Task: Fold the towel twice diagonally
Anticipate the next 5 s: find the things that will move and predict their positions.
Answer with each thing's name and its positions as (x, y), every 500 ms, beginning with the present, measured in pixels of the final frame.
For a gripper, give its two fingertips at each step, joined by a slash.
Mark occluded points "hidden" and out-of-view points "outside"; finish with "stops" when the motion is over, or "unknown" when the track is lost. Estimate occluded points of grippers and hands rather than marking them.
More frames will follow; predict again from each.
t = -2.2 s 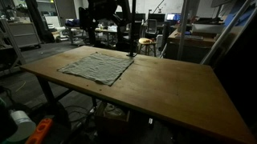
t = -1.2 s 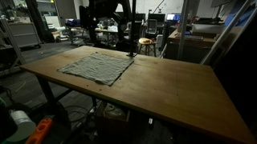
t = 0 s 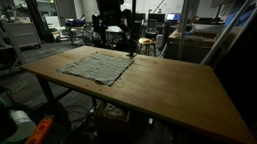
gripper: (126, 43)/(106, 44) (126, 46)/(109, 45) (117, 53)/(103, 51) (116, 60)/(102, 58) (116, 68)/(102, 65) (116, 73)/(102, 70) (120, 80)/(106, 76) (120, 84)/(106, 80) (119, 85)/(109, 81) (116, 82)/(114, 81) (115, 81)/(114, 81)

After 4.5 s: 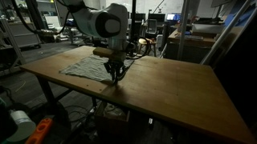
grey towel: (98, 68) (98, 68) (98, 68) (98, 68) (98, 67) (98, 66) (98, 65) (97, 64) (96, 62) stops
gripper: (116, 82)/(113, 81) (115, 81)/(114, 81) (116, 81)/(115, 80) (116, 75)/(115, 75) (112, 67)/(111, 67) (110, 61)/(110, 61) (109, 53)/(108, 53) (102, 51)/(101, 51) (99, 47)/(98, 47) (98, 45)/(97, 45) (96, 46)/(95, 46)

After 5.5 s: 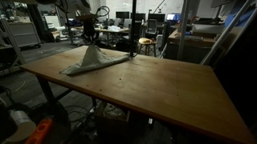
gripper: (94, 47)/(93, 47) (94, 47)/(93, 47) (98, 49)/(97, 49) (99, 48)/(98, 48) (94, 46)/(93, 46) (90, 46)/(89, 46) (93, 49)/(92, 49) (96, 52)/(95, 52) (98, 53)/(94, 53) (104, 52)/(94, 51) (115, 51)/(104, 50)

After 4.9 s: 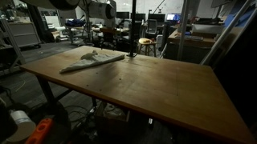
gripper: (113, 51)/(102, 50) (124, 51)/(114, 50) (128, 50)/(118, 49) (127, 51)/(117, 50) (127, 54)/(117, 52) (127, 57)/(117, 56) (127, 57)/(119, 55) (125, 56)/(123, 56) (125, 56)/(125, 56) (123, 50)/(122, 50) (120, 47)/(120, 47)

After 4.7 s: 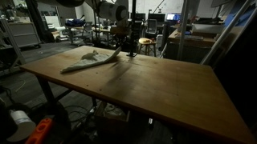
grey towel: (91, 61) (91, 60) (90, 60) (89, 62) (86, 63) (83, 63) (81, 63) (80, 62) (80, 62) (79, 61) (77, 62)
gripper: (121, 48)/(121, 48) (119, 46)/(119, 46) (111, 48)/(111, 48) (99, 55)/(98, 55) (92, 58)/(91, 58) (87, 57)/(87, 57) (85, 54)/(85, 54) (82, 48)/(82, 48) (77, 44)/(77, 44) (73, 43)/(72, 43) (68, 47)/(67, 47)

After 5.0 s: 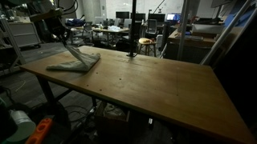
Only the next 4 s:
grey towel: (77, 62) (75, 63) (72, 64) stops
gripper: (68, 47)/(67, 47) (61, 51)/(60, 52) (57, 53)/(56, 53) (59, 61)/(58, 61) (59, 65)/(58, 65) (59, 63)/(54, 65) (62, 54)/(49, 57) (67, 46)/(53, 50) (72, 41)/(59, 44)

